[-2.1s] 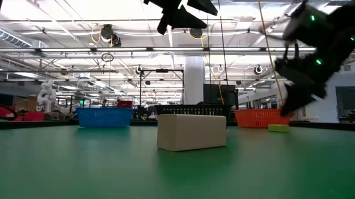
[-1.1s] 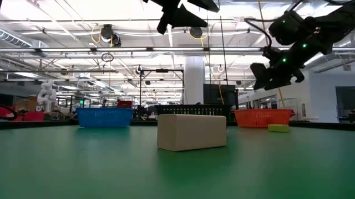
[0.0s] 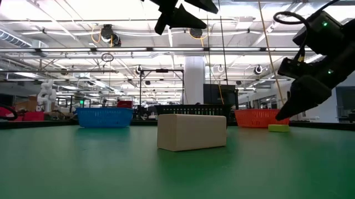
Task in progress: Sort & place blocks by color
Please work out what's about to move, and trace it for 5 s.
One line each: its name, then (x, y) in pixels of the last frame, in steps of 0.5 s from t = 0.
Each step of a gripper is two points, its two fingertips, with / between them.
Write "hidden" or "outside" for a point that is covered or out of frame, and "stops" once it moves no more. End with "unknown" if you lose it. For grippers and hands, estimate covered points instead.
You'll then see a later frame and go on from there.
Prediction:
green block: (278, 128) (278, 128) (278, 128) hidden hidden (228, 40) (219, 34) (217, 38) (215, 44) (192, 70) (182, 94)
robot's left gripper: (207, 26)/(217, 13) (206, 27)/(217, 13) (206, 27)/(216, 14) (206, 27)/(217, 14) (208, 34)/(219, 20) (213, 47)/(225, 32) (214, 46)/(226, 31) (219, 39)/(222, 35) (218, 43)/(220, 40) (194, 74)/(197, 72) (182, 100)/(184, 99)
robot's right gripper: (276, 119)/(277, 119) (277, 124)/(278, 124) (271, 134)/(272, 130) (271, 136)/(272, 135) (240, 73)/(238, 76) (223, 45)/(222, 44) (213, 35)/(212, 33) (211, 40)/(211, 37) (215, 48)/(215, 45) (239, 75)/(245, 72) (260, 101)/(263, 107)

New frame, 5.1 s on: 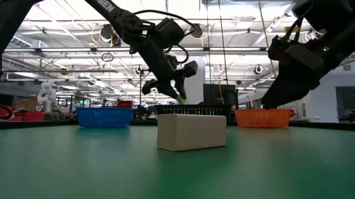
robot's left gripper: (181, 101)/(186, 99) (187, 90)/(197, 85) (205, 59)/(215, 50) (207, 49)/(218, 39) (199, 52)/(209, 44) (198, 53)/(209, 45) (198, 53)/(209, 45) (196, 55)/(207, 48) (202, 45)/(211, 39) (198, 12)/(208, 12) (200, 4)/(211, 2)
robot's right gripper: (261, 103)/(264, 108) (266, 100)/(265, 108) (348, 114)/(352, 123) outside outside outside outside outside (260, 67)/(260, 73) (220, 0)/(220, 9) outside/(210, 2)

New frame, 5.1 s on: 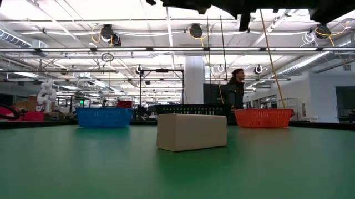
plain wooden block: hidden hidden (198, 34) (197, 81) (196, 93) hidden hidden hidden hidden hidden hidden
red block: hidden hidden hidden hidden hidden hidden hidden hidden hidden (262, 56) (256, 65)
robot's left gripper: (199, 7)/(210, 5) (202, 9)/(205, 9) (197, 41)/(199, 41) (199, 91)/(202, 91) (193, 101)/(201, 101) (196, 98)/(207, 96) (208, 87)/(219, 83) (211, 83)/(222, 78) (211, 83)/(223, 78) (218, 74)/(230, 68) (221, 69)/(232, 62)
robot's right gripper: outside (204, 3)/(205, 13) (245, 38)/(244, 56) (310, 71)/(308, 91) outside outside outside outside (333, 74)/(316, 77) (255, 57)/(258, 58) (256, 70)/(261, 69)

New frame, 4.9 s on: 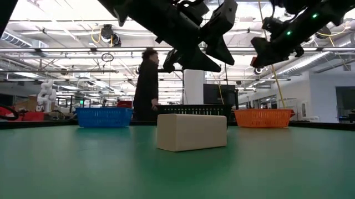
red block: (256, 62) (257, 78) hidden hidden hidden hidden hidden hidden hidden hidden hidden
long wooden block: hidden hidden hidden hidden hidden hidden hidden hidden hidden (27, 122) (137, 73)
robot's left gripper: (221, 68)/(233, 62) (220, 69)/(232, 63) (220, 70)/(231, 63) (201, 51)/(211, 43) (60, 68)/(76, 60) outside outside outside outside (4, 135)/(24, 131) (148, 68)/(156, 59)
robot's right gripper: (254, 67)/(260, 66) (257, 84)/(263, 83) (253, 93)/(261, 92) (250, 90)/(261, 88) (243, 74)/(252, 76) (242, 73)/(251, 76) (242, 73)/(250, 76) (242, 73)/(250, 76) (242, 74)/(251, 76) (241, 73)/(250, 75) (236, 66)/(243, 74)

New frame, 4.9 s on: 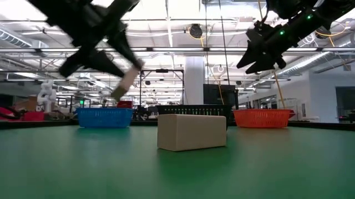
long wooden block: (127, 81) (176, 42) (183, 24) (174, 48) (180, 53) (185, 50) (195, 60) (206, 81) (201, 93) hidden hidden
robot's left gripper: (131, 78)/(140, 70) (177, 40)/(183, 32) (181, 23)/(187, 14) (171, 45)/(177, 38) (176, 51)/(182, 43) (178, 46)/(183, 38) (176, 52)/(189, 32) (179, 46)/(190, 28) (193, 17)/outside (182, 18)/outside outside
robot's right gripper: (237, 68)/(246, 73) (226, 46)/(228, 62) (216, 18)/(211, 39) (194, 35)/(199, 47) (182, 55)/(191, 60) (185, 56)/(186, 57) (204, 65)/(205, 65) (213, 89)/(214, 90) (207, 104)/(209, 105) (205, 102)/(209, 105) (195, 86)/(200, 94)

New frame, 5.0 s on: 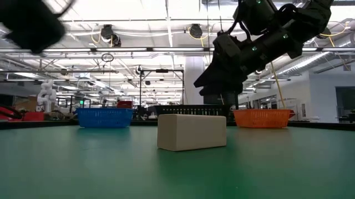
blue block: hidden hidden hidden hidden hidden (41, 113) (186, 51) (192, 41) (192, 41) (192, 41) (190, 48)
robot's left gripper: outside outside outside outside outside (40, 125)/(53, 120) (186, 52)/(190, 44) (191, 44)/(194, 36) stops
robot's right gripper: (195, 86)/(200, 94) (194, 85)/(200, 93) (198, 91)/(203, 97) (198, 91)/(203, 98) (198, 91)/(203, 98) (197, 90)/(202, 97) (198, 52)/(194, 72) (191, 26)/(186, 48) (187, 33)/(184, 44) (187, 38)/(185, 45) (187, 34)/(184, 49)

